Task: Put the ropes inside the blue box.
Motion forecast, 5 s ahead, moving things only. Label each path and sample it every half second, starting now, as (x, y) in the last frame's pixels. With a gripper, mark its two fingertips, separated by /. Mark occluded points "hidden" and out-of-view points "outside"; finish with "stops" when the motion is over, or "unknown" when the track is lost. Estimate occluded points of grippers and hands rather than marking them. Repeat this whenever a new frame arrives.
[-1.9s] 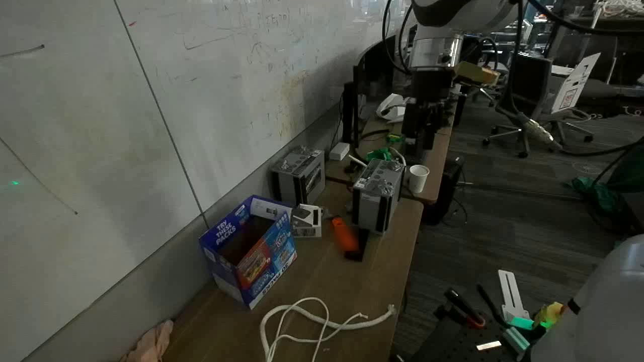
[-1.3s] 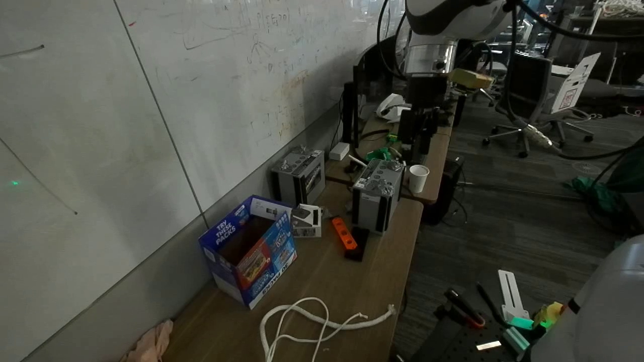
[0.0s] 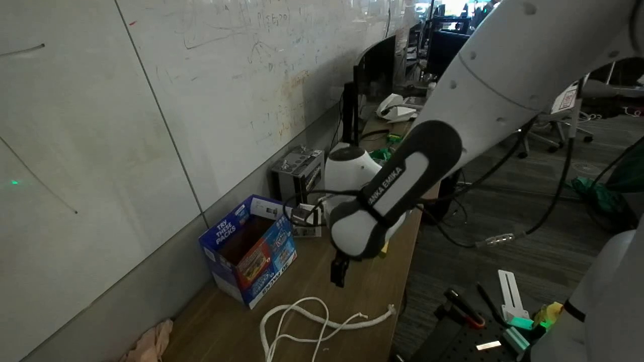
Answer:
gripper: (350, 257)/(341, 282) (330, 276)/(325, 304) (322, 285)/(316, 312) (320, 297)/(315, 324) (314, 293)/(311, 321) (313, 291)/(310, 318) (314, 287)/(309, 313) (315, 293)/(310, 318) stops

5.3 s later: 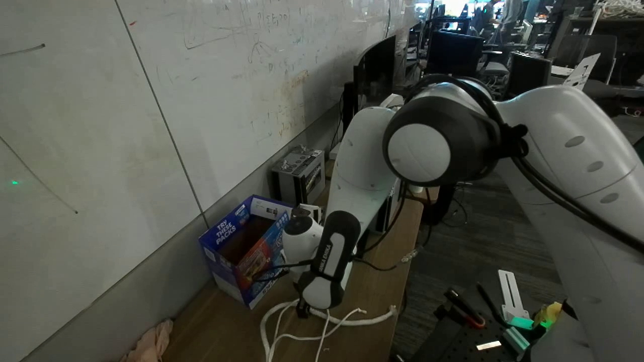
thick white rope: (316, 318) (316, 314) (307, 281) (295, 240) (264, 186) (241, 160) (231, 170) (223, 185) (222, 197) (235, 189) (236, 199)
thin white rope: (309, 333) (310, 330) (308, 313) (305, 292) (287, 249) (271, 224) (261, 226) (255, 233) (253, 241) (260, 236) (262, 244)
gripper: (312, 296)/(308, 313) (311, 301)/(310, 304) (307, 270)/(306, 273) (290, 218)/(288, 221) (271, 153)/(267, 155) (243, 85)/(237, 85) (234, 105)/(229, 105) (225, 132)/(220, 132) (227, 143)/(222, 142) (243, 139)/(239, 138) (245, 151)/(241, 150)

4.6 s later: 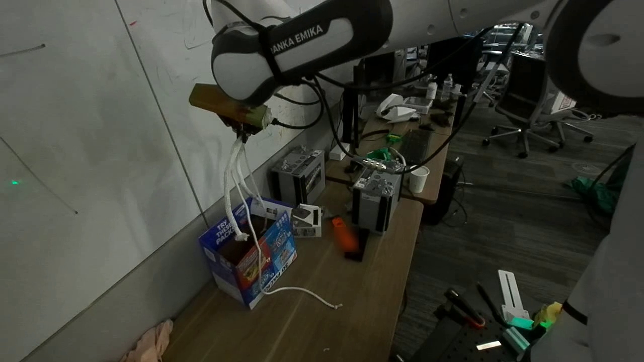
thick white rope: (238, 187) (236, 202) (237, 212) (244, 227) hidden hidden hidden hidden hidden hidden hidden
thin white rope: (262, 234) (262, 246) (263, 256) (269, 271) (277, 286) stops
gripper: (245, 139)/(241, 137) (243, 158)/(239, 156) (242, 176)/(239, 175) (251, 190)/(247, 189) (269, 199)/(247, 200) (289, 206)/(258, 215) (304, 249)/(276, 264) (311, 276)/(287, 295) (300, 290)/(276, 311) (294, 298)/(270, 317) (286, 303)/(262, 321)

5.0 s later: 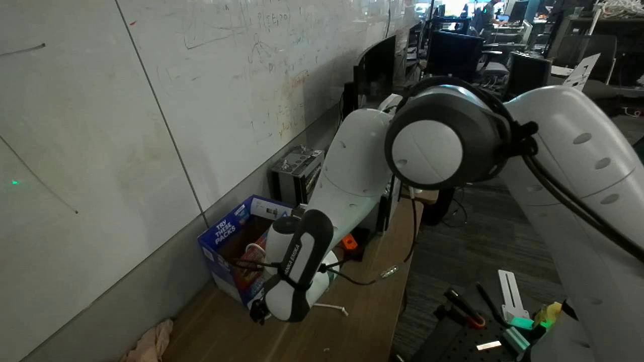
thin white rope: (277, 288) (276, 288) (275, 287) (274, 286) (270, 282) (263, 272) (262, 233) (262, 194) (255, 180) (228, 180) (227, 177)
gripper: (286, 303)/(262, 321) (282, 303)/(258, 320) (277, 308)/(262, 318) (268, 310)/(266, 311) (258, 294)/(257, 295) (249, 264)/(248, 264) (242, 213)/(240, 213) (257, 137)/(255, 136) (256, 121)/(255, 120) (200, 125)/(198, 124) (202, 110)/(200, 110)

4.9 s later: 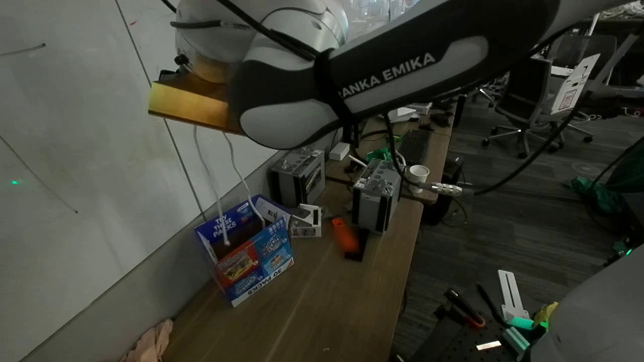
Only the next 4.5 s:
gripper: (199, 113)/(197, 113) (209, 115)/(207, 115) (219, 150)/(218, 150) (227, 168)/(209, 167) (272, 166)/(236, 176) (322, 150)/(292, 169) (374, 151)/(358, 171) (427, 163)/(405, 175) (446, 174)/(420, 185) (455, 181)/(427, 194)

